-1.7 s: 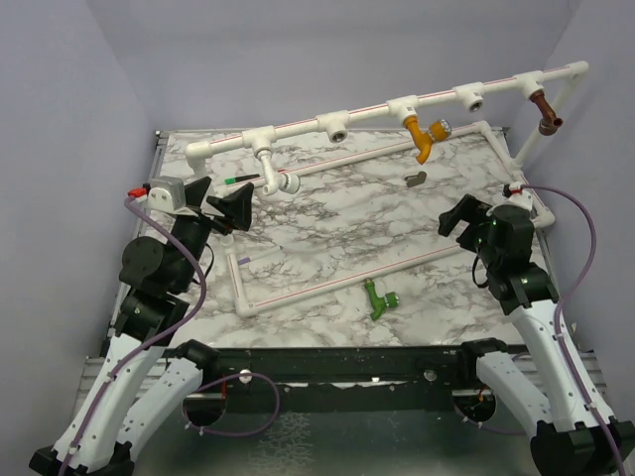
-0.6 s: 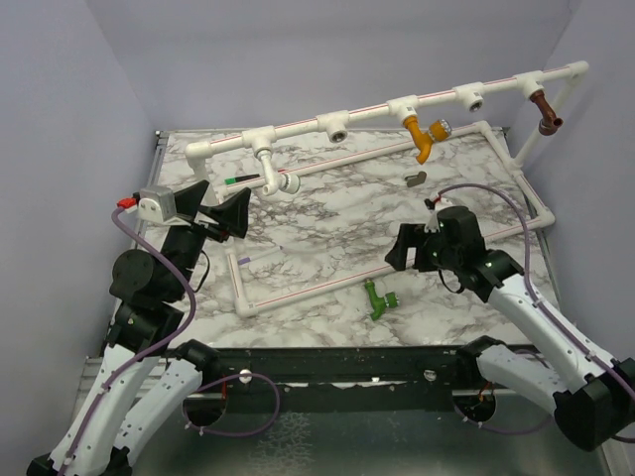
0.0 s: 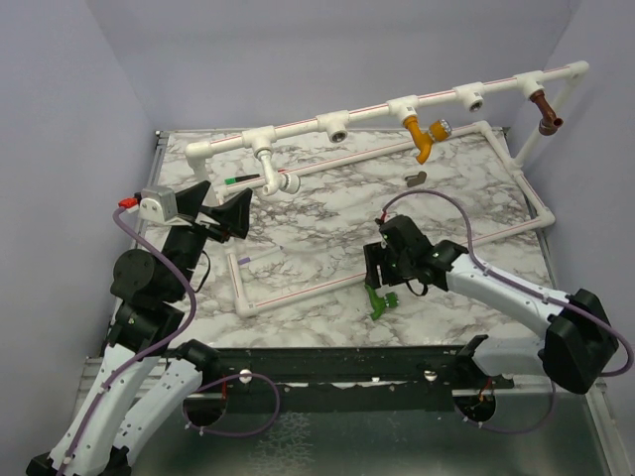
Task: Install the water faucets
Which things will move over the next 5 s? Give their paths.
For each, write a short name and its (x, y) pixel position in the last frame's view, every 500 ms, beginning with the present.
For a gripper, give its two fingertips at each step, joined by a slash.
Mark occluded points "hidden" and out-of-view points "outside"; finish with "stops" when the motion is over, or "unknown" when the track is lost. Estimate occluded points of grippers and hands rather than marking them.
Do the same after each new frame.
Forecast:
green faucet: (379, 300) (379, 301) (378, 301) (377, 301) (366, 300) (341, 301) (320, 308) (310, 311) hidden hidden (301, 314)
robot's left gripper: (213, 180)/(251, 187) (213, 180)/(251, 187) (214, 180)/(252, 187) (221, 191)/(257, 196) (237, 220)/(268, 219) (274, 263)/(299, 261) (288, 299)/(306, 296) (291, 310)/(304, 308) (293, 316)/(301, 315) stops
robot's right gripper: (368, 279)/(389, 274) (365, 293)/(382, 288) (365, 297)/(374, 293) (366, 296)/(368, 295) (355, 292)/(357, 290) (329, 298)/(330, 294) (307, 306)/(306, 302) (301, 318)/(301, 313) (298, 317)/(298, 313) (298, 319)/(298, 315) (298, 327)/(297, 303)

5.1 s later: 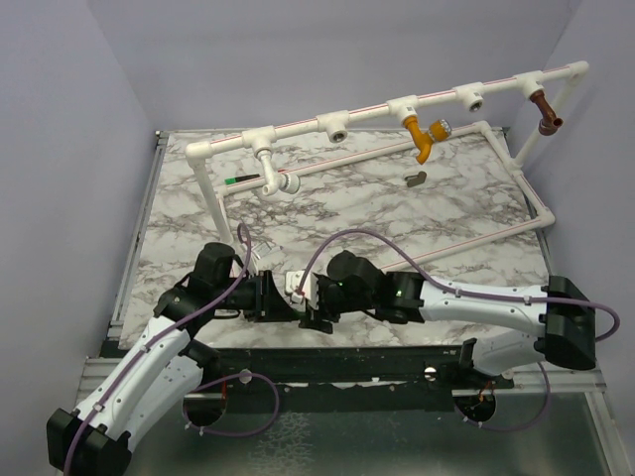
green faucet: (301, 313) (309, 296) (318, 281) (322, 276) (324, 272) (325, 273) (335, 266) (359, 239) (377, 217) (373, 207) (359, 201)
robot's left gripper: (294, 317)/(298, 316) (293, 309)/(298, 308) (302, 290)/(305, 290) (307, 285)/(307, 285) (307, 283)/(307, 284) (307, 283)/(307, 284) (306, 279)/(309, 282) (298, 238)/(308, 252) (279, 129)/(310, 144) (228, 80)/(275, 82) (213, 87)/(257, 84)
robot's right gripper: (298, 325)/(299, 297) (314, 300)/(324, 271) (336, 287)/(348, 272) (331, 285)/(331, 276) (331, 283)/(329, 278) (331, 281)/(330, 280) (341, 273)/(341, 271) (366, 246)/(368, 243) (384, 223)/(388, 219) (374, 207)/(378, 203) (357, 206)/(361, 201)

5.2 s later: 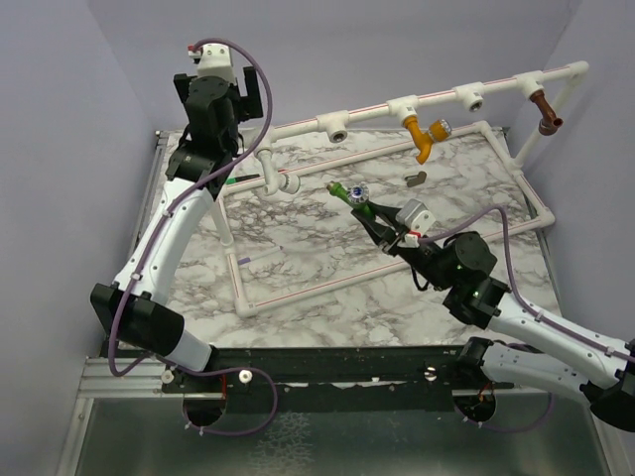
green faucet: (353, 198) (361, 188) (364, 178) (359, 174) (352, 177) (346, 179) stops
robot's left gripper: (205, 92)/(247, 87) (200, 114)/(241, 107) (199, 126)/(239, 116) (200, 134)/(240, 123) stops
robot's right gripper: (356, 206)/(360, 201) (361, 196)/(366, 192) (364, 188)/(370, 185) (357, 178)/(364, 176) (348, 186)/(355, 183) (346, 186)/(352, 183) (348, 185)/(354, 183) (347, 183)/(353, 181) stops

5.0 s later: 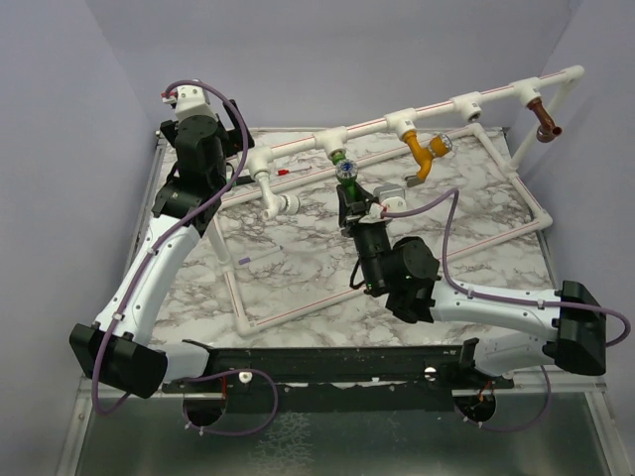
green faucet: (346, 175) (356, 172) (366, 169) (363, 172) (360, 182) (351, 181) (347, 178) (347, 176) (347, 175) (347, 174) (352, 172)
robot's right gripper: (343, 182)/(351, 181) (346, 185)/(354, 184) (355, 183)/(362, 183) (357, 181)/(364, 182) (357, 193)/(365, 191) (349, 191)/(358, 188) (347, 189)/(355, 185) (348, 186)/(356, 182) stops

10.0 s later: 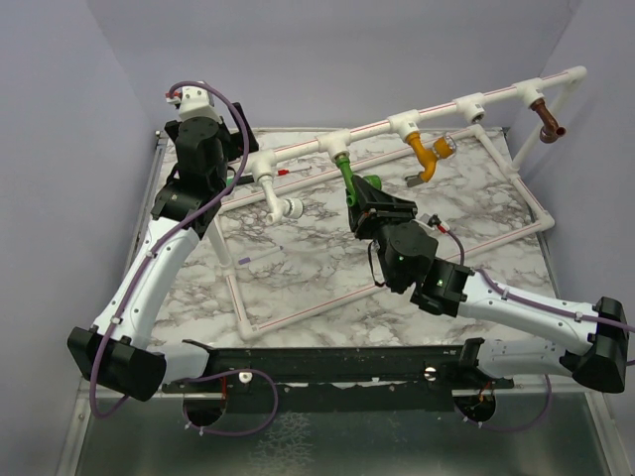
robot's right gripper: (357, 177)/(351, 186) (357, 175)/(350, 191) (362, 172)/(354, 191) (369, 184)/(366, 202) (395, 200)/(407, 203) (375, 213)/(401, 190) (361, 223)/(381, 194) (350, 204)/(365, 184) (347, 187)/(359, 172) (349, 181)/(355, 175) (347, 181)/(354, 175)

